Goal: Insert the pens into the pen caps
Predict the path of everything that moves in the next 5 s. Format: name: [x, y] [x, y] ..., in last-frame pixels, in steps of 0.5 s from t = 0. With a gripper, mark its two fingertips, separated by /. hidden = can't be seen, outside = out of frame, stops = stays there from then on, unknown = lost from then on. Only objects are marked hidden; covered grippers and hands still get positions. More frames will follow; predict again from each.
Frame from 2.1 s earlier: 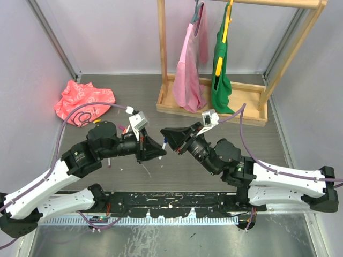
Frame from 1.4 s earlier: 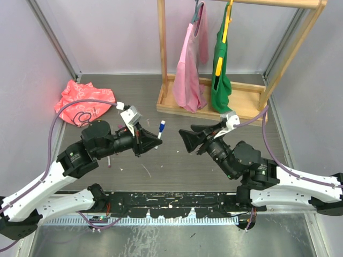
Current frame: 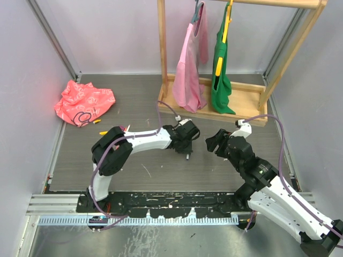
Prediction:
white pen with yellow tip: hidden [103, 145] [103, 145] [103, 145] [103, 145] [103, 145] [103, 145] [102, 145] [101, 135] [101, 124] [135, 125]
robot's left gripper: [188, 153]/[189, 153] [189, 155]/[193, 155] [186, 141]/[193, 142] [148, 138]/[154, 138] [127, 136]/[132, 135] [105, 140]/[110, 138] [98, 143]/[103, 140] [98, 144]/[101, 142] [100, 143]/[101, 143] [100, 128]/[101, 127] [152, 131]/[154, 131]
robot's right gripper: [207, 140]/[219, 143] [207, 141]/[219, 144] [208, 142]/[220, 145] [202, 143]/[214, 146] [198, 144]/[211, 146] [197, 146]/[209, 147] [198, 146]/[210, 146] [198, 146]/[211, 146] [198, 146]/[211, 146] [199, 145]/[211, 145] [184, 139]/[193, 139]

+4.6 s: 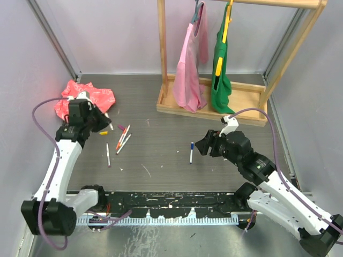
white pen with yellow tip: [109, 122] [145, 127] [180, 132] [184, 131] [188, 131] [183, 136] [178, 141] [172, 140] [169, 139] stops
robot's left gripper: [109, 122]/[110, 121] [162, 133]/[164, 133] [179, 131]/[181, 131] [182, 132]/[183, 132] [180, 132]/[185, 133] [165, 128]/[171, 130] [160, 132]/[167, 134] [162, 140]/[170, 142] [165, 141]/[171, 143] [168, 142]/[171, 143] [171, 143]/[172, 143]
robot's right gripper: [196, 144]/[208, 143] [180, 139]/[188, 140] [176, 137]/[181, 138] [178, 137]/[181, 137] [185, 135]/[186, 135] [186, 129]/[187, 128] [179, 141]/[179, 138] [173, 133]/[172, 131] [172, 133]/[171, 131] [171, 136]/[170, 135] [172, 138]/[171, 137]

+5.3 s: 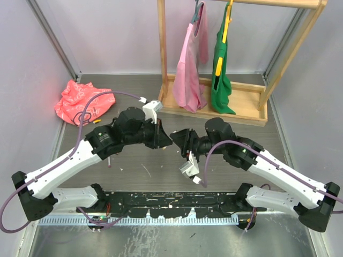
white pen with yellow tip: [169, 140] [161, 137] [155, 135] [160, 134] [163, 134] [163, 134] [181, 136] [187, 143] [190, 145] [193, 145] [194, 145]
robot's left gripper: [170, 141]/[171, 142] [159, 137]/[160, 137] [155, 136]/[156, 136] [162, 136]/[162, 136] [164, 135]/[164, 135] [162, 135]/[165, 135] [135, 127]/[144, 128] [103, 124]/[109, 120] [97, 126]/[103, 122] [95, 122]/[101, 117] [94, 124]/[100, 119]
robot's right gripper: [173, 140]/[170, 135] [177, 141]/[175, 133] [179, 129]/[185, 124] [171, 126]/[174, 129] [163, 128]/[166, 131] [164, 129]/[165, 130] [182, 132]/[183, 133] [188, 140]/[189, 140] [189, 141]/[191, 142] [194, 142]/[195, 142] [195, 141]/[197, 142]

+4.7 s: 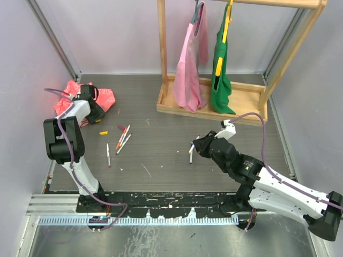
white pen with yellow tip: [194, 145] [195, 145] [195, 145] [196, 145] [196, 145] [196, 145] [197, 146] [197, 147] [199, 148] [189, 148] [178, 149]
yellow pen cap: [97, 121] [97, 121] [97, 120] [97, 120] [98, 120] [103, 124] hidden hidden [163, 161] stops
robot's left gripper: [96, 122]/[101, 117] [93, 125]/[98, 120] [93, 124]/[99, 118] [93, 122]/[100, 116] [94, 121]/[99, 117] [100, 126]/[105, 122] [139, 134]/[145, 133] [161, 157]/[167, 158] [160, 155]/[169, 157] [162, 149]/[171, 152] [169, 145]/[177, 149]
robot's right gripper: [195, 141]/[196, 142] [196, 141]/[197, 142] [196, 141]/[198, 142] [196, 141]/[198, 142] [196, 141]/[198, 142] [197, 141]/[198, 142] [197, 143]/[199, 143] [198, 143]/[200, 144] [199, 144]/[201, 145] [195, 145]/[197, 146] [178, 145]/[180, 145]

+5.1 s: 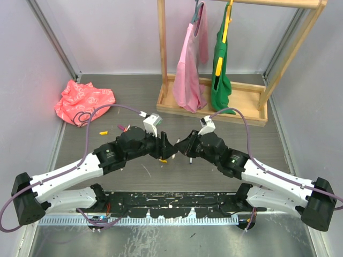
white pen with yellow tip: [176, 149] [173, 148] [170, 146] [169, 144] [161, 142] [137, 138] [122, 137] [121, 139] [122, 139] [127, 139] [139, 140]
robot's left gripper: [169, 146]/[177, 149] [170, 147]/[176, 149] [170, 149]/[174, 150] [171, 148]/[172, 148] [164, 143]/[165, 143] [136, 136]/[137, 136] [126, 141]/[127, 141] [123, 142]/[124, 142] [123, 142]/[124, 143] [128, 142]/[129, 142] [143, 142]/[144, 142]
robot's right gripper: [176, 145]/[177, 145] [172, 143]/[173, 144] [169, 145]/[171, 145] [169, 143]/[170, 143] [175, 142]/[180, 142] [167, 151]/[174, 149] [159, 163]/[164, 158] [159, 163]/[164, 157] [161, 162]/[163, 158] [165, 160]/[167, 158] [174, 137]/[177, 136]

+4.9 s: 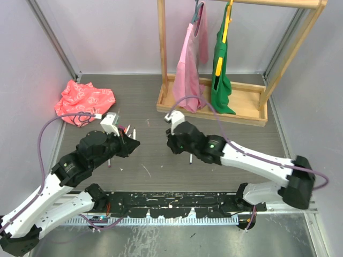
white pen with yellow tip: [134, 139] [156, 145] [172, 150] [176, 149] stops
robot's left gripper: [138, 142]/[139, 142] [156, 144]/[157, 144] [176, 155]/[177, 155] [178, 154]/[179, 154] stops
robot's right gripper: [169, 143]/[171, 141] [182, 131]/[184, 130] [189, 131]/[190, 131] [182, 133]/[183, 133] [182, 134]/[183, 133] [187, 130]/[188, 130] [183, 132]/[185, 132] [184, 132]/[185, 131] [183, 133]/[184, 132] [182, 134]/[183, 134] [180, 136]/[181, 135]

